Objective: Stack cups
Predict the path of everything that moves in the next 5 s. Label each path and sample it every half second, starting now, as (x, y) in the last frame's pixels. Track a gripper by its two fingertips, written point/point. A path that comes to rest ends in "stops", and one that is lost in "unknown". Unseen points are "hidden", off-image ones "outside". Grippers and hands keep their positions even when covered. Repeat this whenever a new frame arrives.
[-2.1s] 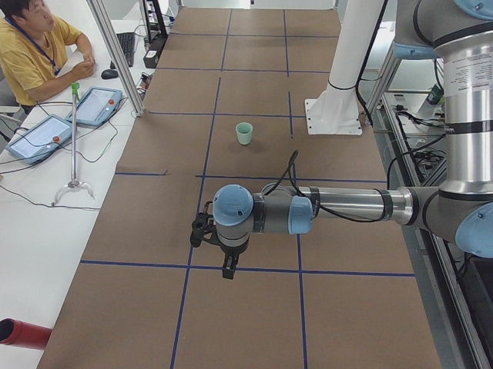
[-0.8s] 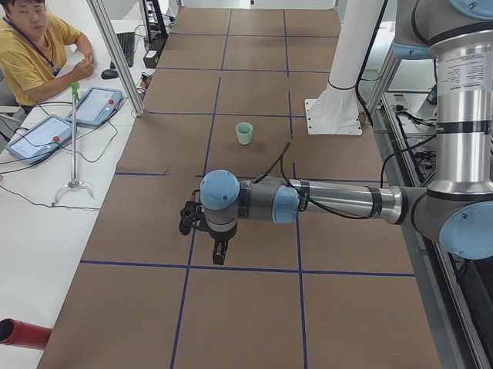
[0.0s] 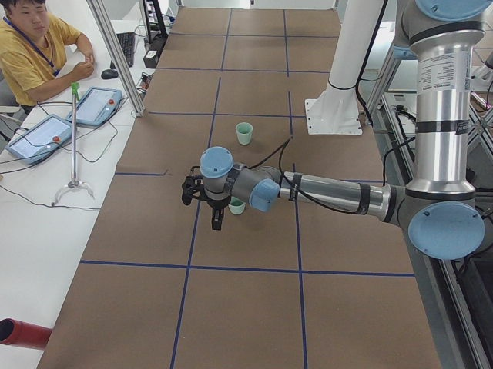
light green cup: (237, 203) (237, 203) (237, 203) (237, 202) (236, 197) (239, 178) (235, 146) (234, 125) (236, 123) (239, 120) (242, 125)
robot's left gripper: (221, 224)/(223, 201) (225, 219)/(227, 198) (232, 216)/(233, 197) (236, 208)/(236, 208) (236, 204)/(236, 203) (236, 177)/(236, 177) (229, 140)/(229, 140) (241, 127)/(241, 127) (243, 125)/(243, 124) stops

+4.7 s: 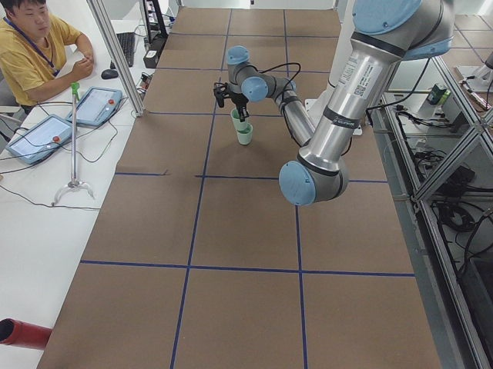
light green cup: (240, 119) (243, 128) stops
robot's left gripper: (242, 122)/(242, 122) (243, 123)/(243, 123) (244, 126)/(240, 114) (234, 139)/(233, 123) (217, 203)/(223, 184) (223, 281)/(232, 254) (238, 289)/(243, 260) (236, 286)/(241, 257) stops

